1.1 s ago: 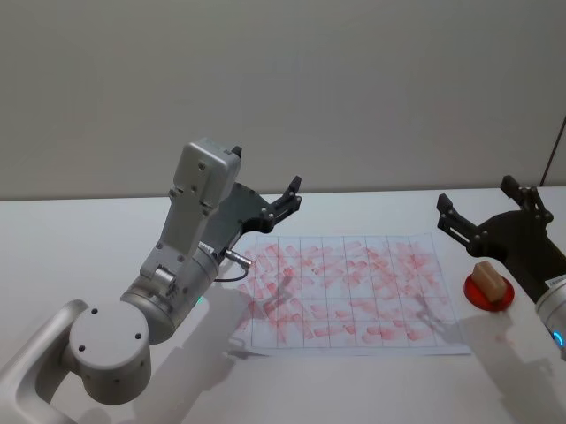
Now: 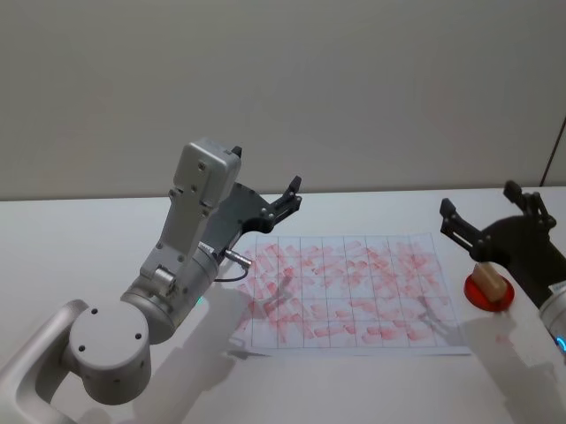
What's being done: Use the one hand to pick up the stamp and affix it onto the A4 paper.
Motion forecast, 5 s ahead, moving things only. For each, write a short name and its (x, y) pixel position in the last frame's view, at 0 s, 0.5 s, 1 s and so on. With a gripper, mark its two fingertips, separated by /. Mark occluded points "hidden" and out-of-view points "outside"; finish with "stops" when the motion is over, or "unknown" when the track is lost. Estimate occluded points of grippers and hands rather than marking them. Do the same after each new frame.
wooden stamp: (489, 282) (489, 282) (489, 282) (489, 282) (490, 281) (491, 280) (478, 273) (443, 259) (408, 244) (391, 274) (393, 288)
right gripper: (446, 201)/(509, 184) (462, 231)/(525, 217) (473, 257)/(533, 246) (482, 278)/(537, 269) (482, 277)/(523, 269) (482, 275)/(508, 269) (468, 269)/(486, 263) (434, 255)/(450, 248) (400, 241)/(415, 233) (383, 271)/(397, 262) (386, 285)/(399, 277)

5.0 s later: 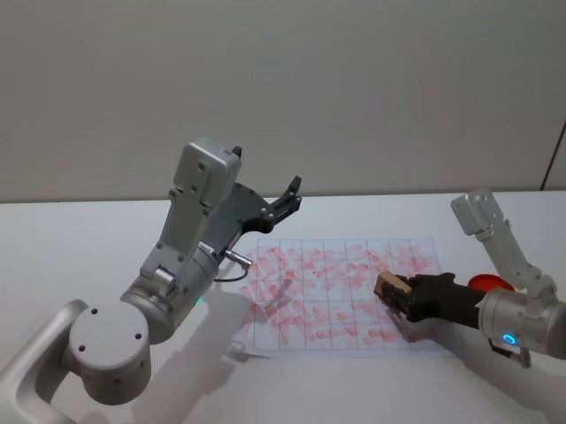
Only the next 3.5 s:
wooden stamp: (393, 288) (398, 276) (409, 229) (447, 213) (489, 238) (505, 261) (504, 268) (502, 275)
gridded A4 paper with red marks: (347, 295) (352, 282) stops
right gripper: (386, 285)/(399, 277) (390, 274)/(404, 265) (401, 227)/(417, 217) (439, 211)/(455, 201) (481, 235)/(498, 228) (494, 258)/(517, 252) (487, 264)/(522, 256) (480, 270)/(527, 260)

